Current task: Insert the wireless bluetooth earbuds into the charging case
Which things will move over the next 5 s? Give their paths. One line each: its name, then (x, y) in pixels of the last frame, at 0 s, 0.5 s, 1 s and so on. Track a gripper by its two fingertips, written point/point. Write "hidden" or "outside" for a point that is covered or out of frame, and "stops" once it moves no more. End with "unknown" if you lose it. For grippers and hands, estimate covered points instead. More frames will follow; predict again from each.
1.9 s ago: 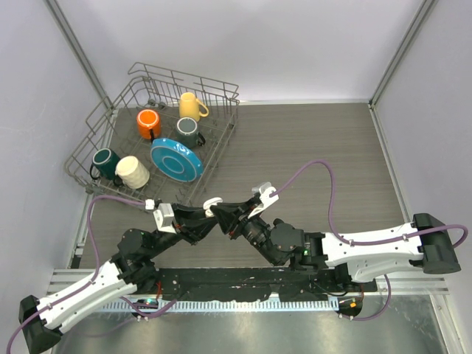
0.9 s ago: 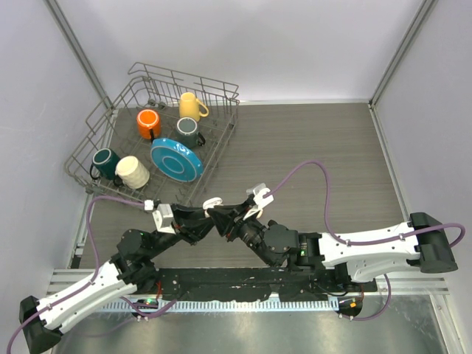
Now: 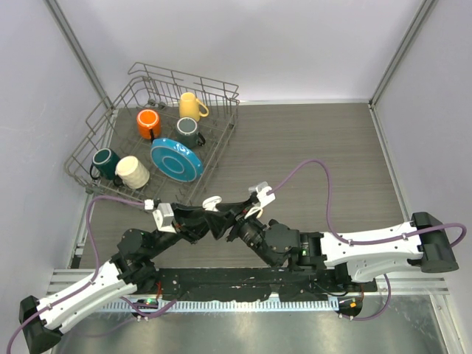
white charging case: (212, 205) (213, 205) (214, 206) (218, 206) (225, 208) (231, 210) (232, 212) (233, 213) (233, 214) (236, 212) (243, 216)
robot's left gripper: (218, 208)/(221, 214) (218, 208)/(221, 213) (219, 208)/(222, 214) (221, 208)/(224, 214) (230, 209)/(232, 215) (233, 213)/(236, 220) (235, 215)/(237, 221) (235, 215)/(237, 221) (235, 215)/(237, 221) (235, 215)/(237, 220) (245, 212)/(248, 216)
robot's right gripper: (204, 210)/(217, 203) (205, 211)/(220, 200) (234, 197)/(256, 192) (255, 174)/(276, 181) (257, 182)/(273, 190) (238, 185)/(256, 190) (233, 192)/(252, 194) (230, 198)/(249, 199) (231, 200)/(249, 201) (232, 205)/(251, 205) (283, 192)/(300, 203)

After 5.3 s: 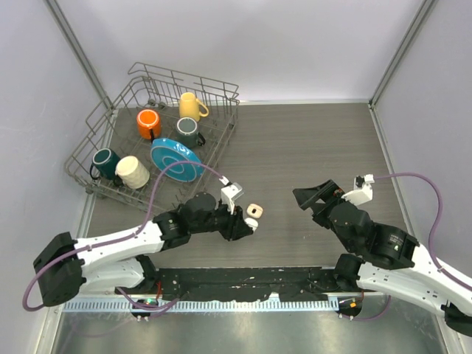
robot's left gripper: (249, 226)/(252, 230) (254, 235)/(258, 238) (255, 237)/(259, 238) (256, 236)/(261, 237) (251, 235)/(257, 236) (248, 233)/(258, 236) (241, 232)/(255, 235) (237, 214)/(259, 223) (212, 191)/(235, 200) (188, 175)/(215, 182) (171, 170)/(195, 170)
robot's right gripper: (295, 191)/(311, 203) (294, 193)/(312, 205) (295, 194)/(313, 206) (293, 195)/(311, 207) (292, 197)/(310, 209) (292, 198)/(310, 210) (292, 198)/(310, 210) (291, 199)/(309, 211) (287, 200)/(306, 211) (266, 204)/(287, 210) (263, 204)/(284, 209)

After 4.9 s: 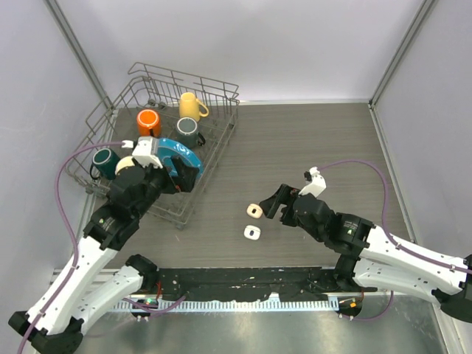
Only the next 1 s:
robot's left gripper: (172, 167)/(197, 168) (156, 183)/(181, 179) (150, 184)/(175, 178)
robot's right gripper: (262, 203)/(282, 209) (264, 198)/(287, 203) (276, 192)/(301, 197)

